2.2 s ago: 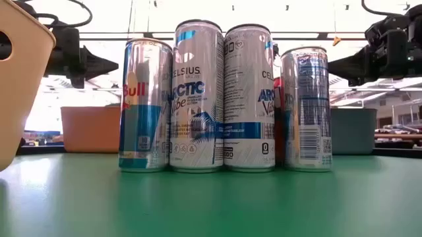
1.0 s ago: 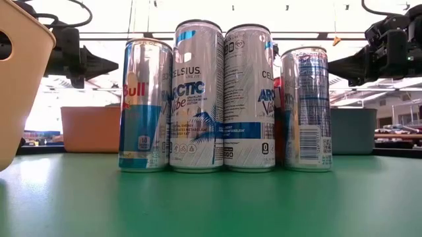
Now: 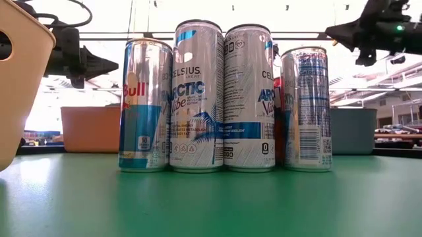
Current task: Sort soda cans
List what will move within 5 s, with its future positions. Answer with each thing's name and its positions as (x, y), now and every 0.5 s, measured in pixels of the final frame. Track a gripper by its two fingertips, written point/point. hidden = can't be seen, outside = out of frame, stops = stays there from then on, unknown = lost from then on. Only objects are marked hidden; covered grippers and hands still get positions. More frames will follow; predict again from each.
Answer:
gray-blue plastic basket: (337, 131) (337, 131) (337, 131) (337, 131) (337, 131) (323, 130) (307, 128) (319, 128) (332, 128) stops
robot's right gripper: (324, 31)/(324, 31) (290, 38)/(292, 40) (269, 62)/(274, 64) (265, 99)/(276, 101) (266, 117)/(277, 118) (275, 116)/(276, 116) (322, 111)/(322, 111) (358, 94)/(358, 94) (359, 92)/(356, 93) (292, 81)/(296, 85) (297, 93)/(300, 93)

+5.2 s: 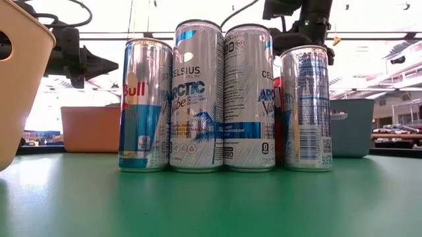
gray-blue plastic basket: (334, 128) (337, 129) (340, 129) (343, 129) (347, 129) stops
robot's right gripper: (300, 95)/(301, 95) (336, 102)/(336, 102) (352, 92)/(352, 92) (322, 92)/(322, 92) (321, 108)/(321, 108) (323, 92)/(323, 92) (257, 43)/(260, 48) (231, 43)/(239, 60) (230, 65)/(238, 78) (233, 77)/(239, 86) (231, 58)/(237, 65)

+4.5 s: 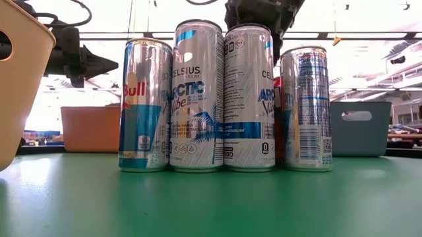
white Celsius can: hidden hidden (270, 63) (305, 79) (328, 100) (334, 120) (338, 127) stops
robot's right gripper: (233, 77)/(239, 86) (231, 58)/(237, 65) (270, 39)/(280, 37) (311, 51)/(325, 48) (321, 83)/(337, 80) (331, 101)/(348, 99) (330, 109)/(351, 107) (329, 111)/(354, 108) (308, 91)/(330, 93) (245, 48)/(257, 64) (204, 54)/(216, 73)

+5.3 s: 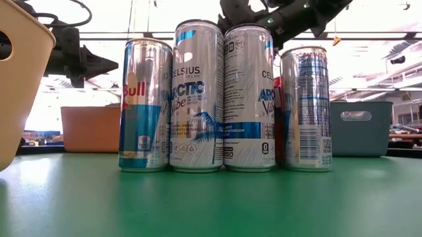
robot's right gripper: (194, 62)/(208, 80) (190, 70)/(203, 84) (193, 68)/(202, 79) (217, 36)/(228, 41) (282, 41)/(296, 41) (296, 79)/(312, 80) (300, 99)/(316, 99) (297, 104)/(316, 104) (295, 95)/(317, 94) (273, 73)/(288, 77) (252, 26)/(253, 43)

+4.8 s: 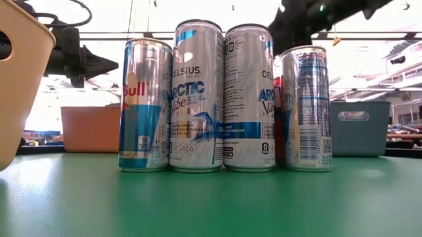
white Celsius can: (249, 98) (249, 98) (249, 98) (251, 95) (253, 38) (275, 21) (319, 50) (331, 79) (343, 107) (349, 124) (347, 125)
robot's right gripper: (253, 42)/(259, 52) (248, 12)/(246, 41) (251, 38)/(243, 62) (245, 42)/(239, 58) outside outside (322, 30)/(335, 32) (342, 67)/(358, 66) (339, 99)/(355, 97) (338, 107)/(355, 106) (337, 110)/(363, 106)

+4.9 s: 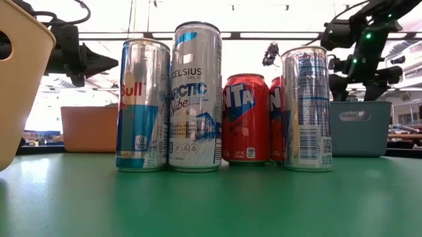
white Celsius can: (196, 97) (196, 97) (196, 97) (196, 97) (196, 97) (196, 97) (195, 97) (191, 28) (280, 18) (326, 61) hidden
robot's right gripper: (337, 110)/(364, 107) (330, 95)/(350, 95) (318, 69)/(331, 74) (253, 11)/(252, 26) outside/(205, 24) (191, 20)/(196, 56) (186, 39)/(191, 61) outside outside (311, 41)/(326, 40) (307, 82)/(324, 81)

